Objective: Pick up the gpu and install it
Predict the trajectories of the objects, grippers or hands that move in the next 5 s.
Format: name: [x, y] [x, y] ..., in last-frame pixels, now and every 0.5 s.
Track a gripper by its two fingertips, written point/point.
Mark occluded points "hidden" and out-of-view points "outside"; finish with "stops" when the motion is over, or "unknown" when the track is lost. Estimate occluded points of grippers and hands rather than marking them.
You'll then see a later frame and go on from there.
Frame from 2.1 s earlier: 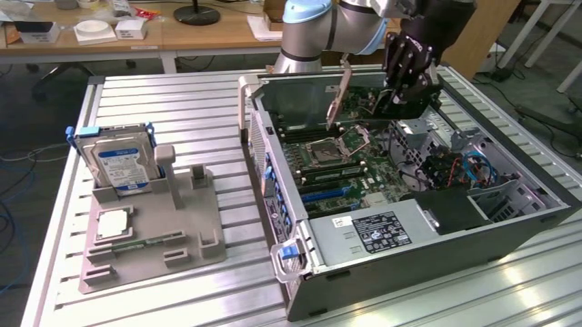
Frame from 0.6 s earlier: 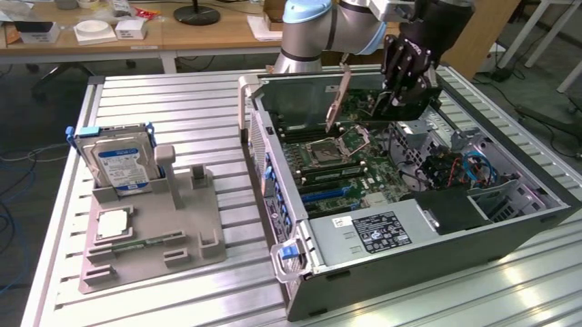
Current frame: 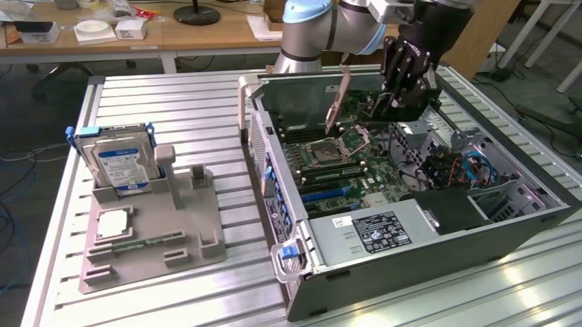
graphics card with metal bracket: [379, 98] [378, 101] [376, 104] [374, 109] [374, 113] [375, 115] [375, 116] [373, 117] [366, 121] [364, 123] [361, 125]
gripper: [383, 108]/[387, 115] [381, 110]/[386, 117] [379, 113]/[384, 120] [376, 118]/[380, 125] [375, 121]/[379, 128] [376, 123]/[380, 130] [376, 124]/[381, 131] [376, 125]/[380, 132] [369, 127]/[373, 134] [367, 129]/[371, 136] [364, 131]/[368, 138]

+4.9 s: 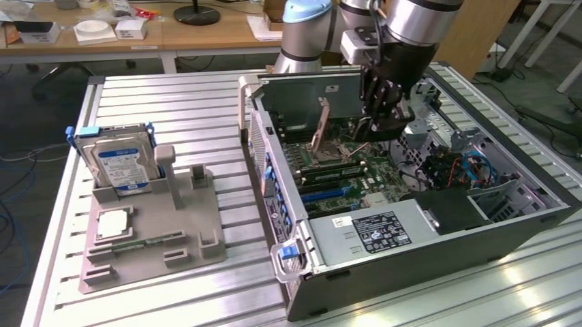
graphics card with metal bracket: [362, 125] [359, 127] [358, 130] [357, 131] [355, 133] [352, 135] [348, 137] [346, 140] [348, 144] [348, 148] [346, 151]
gripper: [365, 130]/[369, 137] [363, 132]/[367, 139] [362, 135]/[366, 142] [362, 136]/[365, 143] [361, 137]/[365, 144] [358, 138]/[362, 145] [351, 140]/[354, 148] [351, 144]/[354, 151] [353, 149]/[357, 156] [355, 152]/[359, 160] [353, 154]/[357, 162]

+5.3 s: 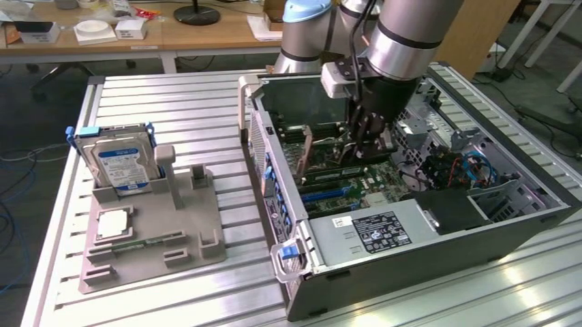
graphics card with metal bracket: [345, 152] [342, 154] [339, 156] [338, 159] [336, 161] [333, 164] [330, 166] [328, 169] [326, 172] stops
gripper: [350, 155]/[354, 163] [348, 157]/[351, 165] [344, 159]/[348, 167] [343, 161]/[346, 169] [341, 165]/[345, 172] [339, 167]/[342, 175] [337, 170]/[340, 178] [335, 173]/[338, 180] [332, 175]/[335, 183] stops

